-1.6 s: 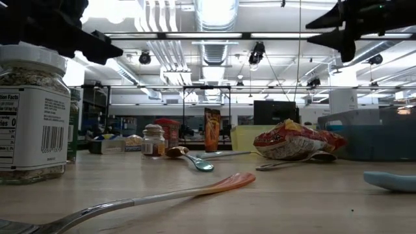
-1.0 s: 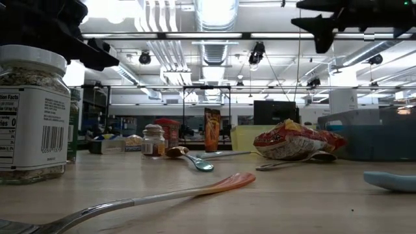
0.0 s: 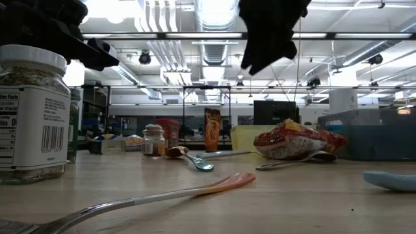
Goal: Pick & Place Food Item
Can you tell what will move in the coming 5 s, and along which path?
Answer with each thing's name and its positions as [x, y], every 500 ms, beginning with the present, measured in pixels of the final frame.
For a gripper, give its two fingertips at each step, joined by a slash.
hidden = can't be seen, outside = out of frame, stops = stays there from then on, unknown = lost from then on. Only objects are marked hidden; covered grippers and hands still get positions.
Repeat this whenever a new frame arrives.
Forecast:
red ramen packet: [298, 140] [298, 140] [298, 140] [299, 140] [300, 140] [303, 141] [302, 139] [296, 129] [294, 105] [307, 90] [319, 92]
robot's right gripper: [244, 71]/[251, 76] [251, 89]/[263, 92] [256, 117]/[272, 117] [256, 138]/[271, 135] [264, 146]/[276, 143] [266, 143]/[270, 142] [272, 144]/[272, 144] [264, 121]/[265, 121] [280, 84]/[280, 84] [293, 66]/[293, 66] [308, 75]/[308, 75]

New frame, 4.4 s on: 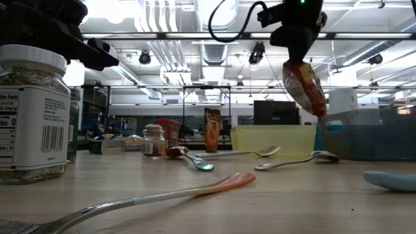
red ramen packet: [304, 89] [316, 92] [321, 99] [322, 108] [324, 115] [326, 123] stops
robot's right gripper: [294, 69]/[294, 69] [301, 73]/[301, 73] [321, 78]/[322, 78] [319, 102]/[319, 102] [320, 111]/[325, 108] [309, 99]/[322, 95] [287, 68]/[299, 71] [284, 36]/[294, 41] [298, 35]/[307, 42] stops

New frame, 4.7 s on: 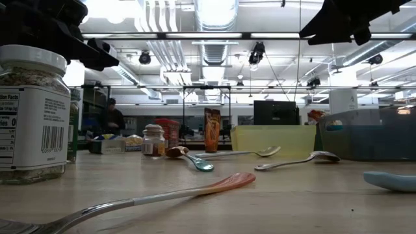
robot's left gripper: [118, 63]/[99, 56] [118, 63]/[99, 56] [117, 64]/[101, 49] [107, 64]/[108, 40] [67, 72]/[84, 54] outside/[17, 49] outside outside outside outside outside

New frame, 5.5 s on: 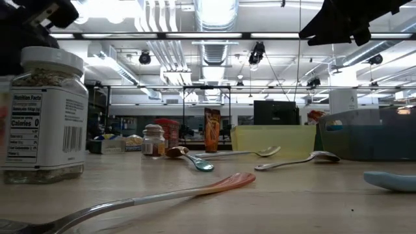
orange and white ramen packet: [5, 124] [62, 82] [137, 28] [193, 53] [249, 69] [287, 99] [296, 114] [306, 126] [314, 129] stops
seasoning jar with white lid: [47, 115] [57, 115] stops
robot's left gripper: [45, 94]/[46, 92] [99, 28]/[99, 26] [140, 2]/[140, 1] [195, 27]/[195, 27] [245, 41]/[245, 41] [284, 82]/[284, 82] [288, 100]/[291, 98] [281, 101]/[296, 96] [270, 67]/[283, 56] [212, 37]/[217, 24] [151, 35]/[146, 22]

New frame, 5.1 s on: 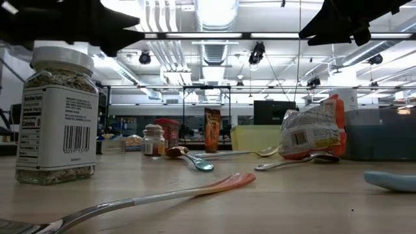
robot's left gripper: [143, 35]/[137, 22] [129, 33]/[121, 19] [129, 33]/[121, 19] [129, 34]/[121, 20] [130, 48]/[121, 36] [130, 49]/[121, 37] [129, 56]/[120, 45] [121, 86]/[110, 80] [116, 98]/[104, 94] stops
robot's right gripper: [299, 37]/[308, 44] [299, 37]/[308, 44] [299, 37]/[308, 44] [299, 37]/[308, 44] [299, 37]/[308, 44] [299, 37]/[308, 44] [299, 37]/[307, 44] [298, 35]/[303, 45] [301, 27]/[302, 40] [319, 53]/[323, 63] [318, 79]/[320, 87]

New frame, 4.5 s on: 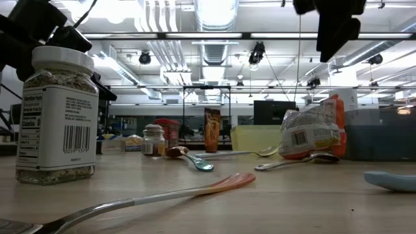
orange and white ramen packet: [314, 129] [314, 129] [314, 129] [314, 130] [313, 132] [312, 134] [312, 130] [315, 117] [325, 87] [336, 88] [343, 95]
silver spoon: [298, 161] [298, 161] [298, 161] [296, 161] [293, 162] [290, 162] stops
robot's right gripper: [319, 53]/[323, 63] [318, 79]/[320, 87] [332, 97]/[328, 105] [332, 111]/[325, 117] [334, 122]/[327, 127] [331, 126]/[329, 126] [324, 126]/[324, 126] [321, 97]/[321, 97] [327, 61]/[327, 61] [332, 64]/[332, 64] [357, 77]/[358, 77]

